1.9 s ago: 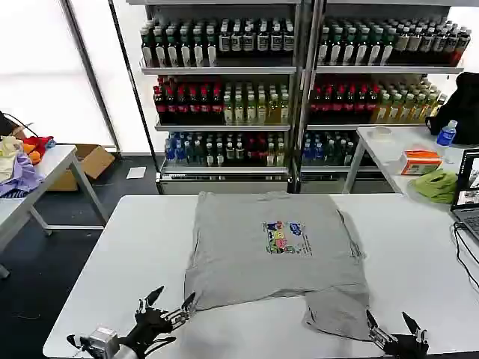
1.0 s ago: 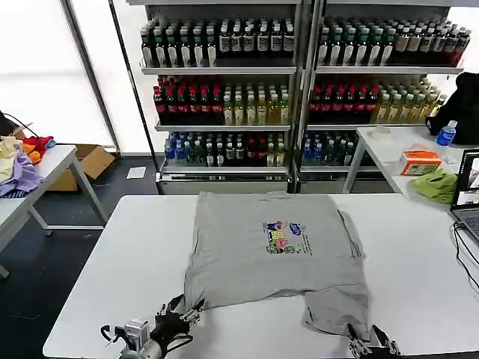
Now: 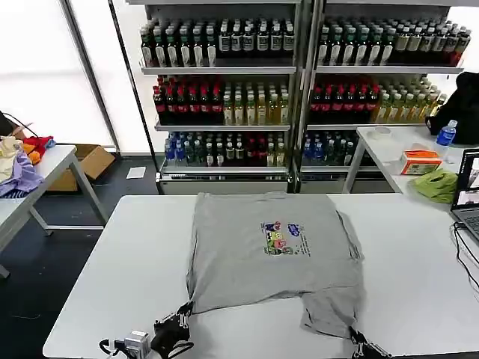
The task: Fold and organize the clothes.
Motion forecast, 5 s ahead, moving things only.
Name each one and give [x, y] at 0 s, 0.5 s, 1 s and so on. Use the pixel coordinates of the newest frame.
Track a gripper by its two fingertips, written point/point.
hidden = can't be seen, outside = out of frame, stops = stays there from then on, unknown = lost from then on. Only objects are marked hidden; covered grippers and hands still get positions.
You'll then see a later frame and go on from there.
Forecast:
gray printed shirt: [274, 254] [270, 256] [266, 259] [265, 251] [263, 241] [262, 238] [261, 239] [261, 239] [262, 239] [260, 245] [257, 256]
robot's left gripper: [192, 304]/[193, 304] [180, 304]/[181, 304] [174, 303]/[175, 303] [182, 276]/[183, 276] [176, 243]/[197, 247] [169, 238]/[190, 241] [169, 258]/[192, 262] [175, 267]/[199, 270] [188, 270]/[188, 270] [188, 270]/[188, 270] [182, 274]/[182, 274]
robot's right gripper: [351, 326]/[351, 326] [346, 336]/[346, 336] [342, 307]/[342, 307] [349, 259]/[349, 259] [330, 231]/[351, 233] [317, 227]/[340, 228] [332, 254]/[358, 254] [343, 266]/[343, 266] [343, 267]/[343, 267] [339, 269]/[339, 269] [338, 275]/[338, 275]

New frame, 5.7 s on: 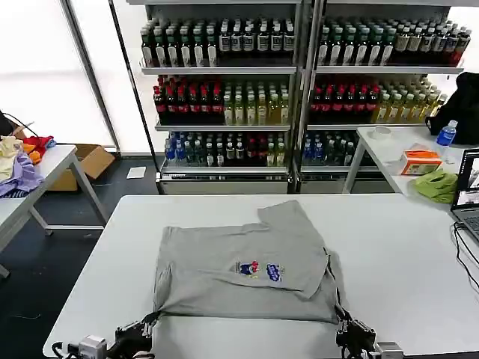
gray printed shirt: [252, 271] [250, 274] [250, 275] [250, 275] [250, 275] [250, 275] [250, 275] [250, 275] [250, 274] [249, 273] [250, 282]
robot's left gripper: [162, 311]/[162, 311] [129, 321]/[158, 329] [129, 294]/[157, 304] [143, 260]/[166, 270] [155, 238]/[174, 246] [159, 228]/[177, 235] [170, 236]/[170, 236] [175, 240]/[175, 240] [174, 231]/[174, 231] [169, 224]/[169, 224] [162, 233]/[162, 233]
robot's right gripper: [336, 307]/[336, 307] [323, 307]/[351, 303] [334, 274]/[362, 268] [315, 233]/[338, 228] [295, 214]/[315, 210] [292, 212]/[298, 211] [292, 214]/[292, 214] [288, 215]/[288, 215] [292, 207]/[292, 207] [303, 209]/[303, 209] [318, 230]/[318, 230]

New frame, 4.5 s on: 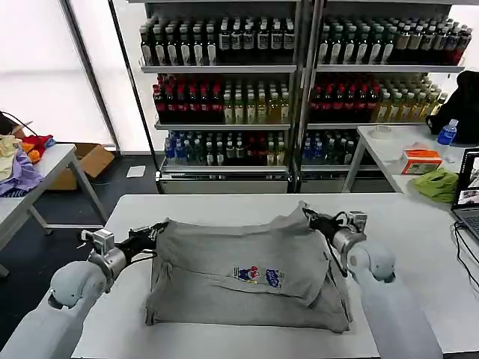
gray printed shirt: [249, 273] [250, 282] [250, 290] [251, 295] [251, 295] [251, 295] [251, 295] [251, 295] [252, 295] [219, 292] [177, 289]
robot's left gripper: [169, 224]/[169, 224] [162, 233]/[162, 233] [162, 266]/[162, 266] [139, 277]/[163, 290] [126, 269]/[152, 279] [129, 272]/[155, 278] [135, 281]/[161, 284] [150, 292]/[154, 292] [164, 299]/[165, 299] [160, 291]/[160, 291] [89, 277]/[89, 277]
robot's right gripper: [303, 209]/[303, 209] [318, 230]/[318, 230] [331, 267]/[331, 267] [327, 271]/[353, 265] [336, 247]/[363, 240] [338, 245]/[366, 238] [342, 248]/[369, 242] [339, 248]/[367, 242] [338, 247]/[365, 241] stops

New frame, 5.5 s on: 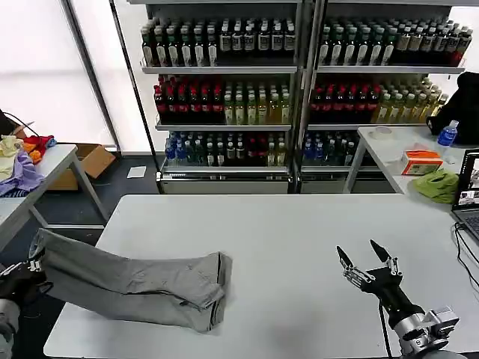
gray printed shirt: [135, 286] [160, 289] [176, 291] [181, 292] [182, 292] [183, 292] [181, 292] [176, 292] [170, 290] [163, 283] [156, 276]
robot's left gripper: [39, 255]/[40, 255] [113, 247]/[114, 247] [180, 259]/[180, 259] [203, 272]/[228, 271] [205, 258]/[229, 258] [146, 259]/[173, 259] [130, 282]/[157, 281] [145, 288]/[146, 288] [132, 280]/[133, 279] [66, 257]/[67, 256] [99, 241]/[100, 240]
robot's right gripper: [337, 245]/[366, 239] [337, 246]/[366, 241] [336, 251]/[365, 246] [336, 250]/[366, 245] [333, 248]/[362, 243] [332, 260]/[359, 255] [330, 264]/[356, 259] [330, 266]/[357, 261] [332, 267]/[360, 262] [334, 267]/[361, 263] [337, 269]/[364, 265]

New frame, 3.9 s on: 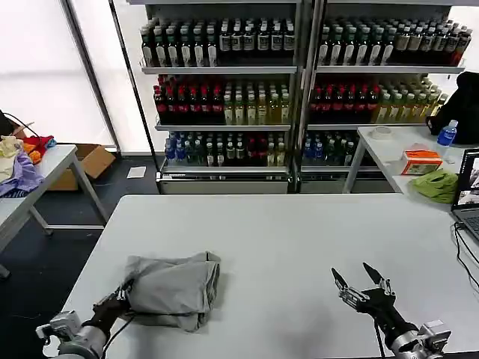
gray printed shirt: [171, 291] [164, 284] [158, 277] [162, 275] [184, 279] [205, 284] [206, 286] [250, 281] [281, 277] stops
robot's left gripper: [138, 283]/[139, 282] [79, 262]/[80, 262] [77, 239]/[78, 238] [187, 261]/[210, 255] [241, 259]/[264, 255] [182, 240]/[206, 236] [154, 241]/[180, 239] [154, 242]/[180, 240] [160, 241]/[185, 239] [159, 242]/[185, 239] [154, 243]/[180, 240]
robot's right gripper: [331, 266]/[358, 262] [333, 268]/[360, 264] [337, 268]/[364, 265] [335, 273]/[362, 270] [314, 278]/[340, 275] [262, 275]/[285, 272] [241, 272]/[241, 272] [268, 269]/[268, 269] [311, 268]/[334, 266] [315, 253]/[340, 249] [267, 264]/[291, 259]

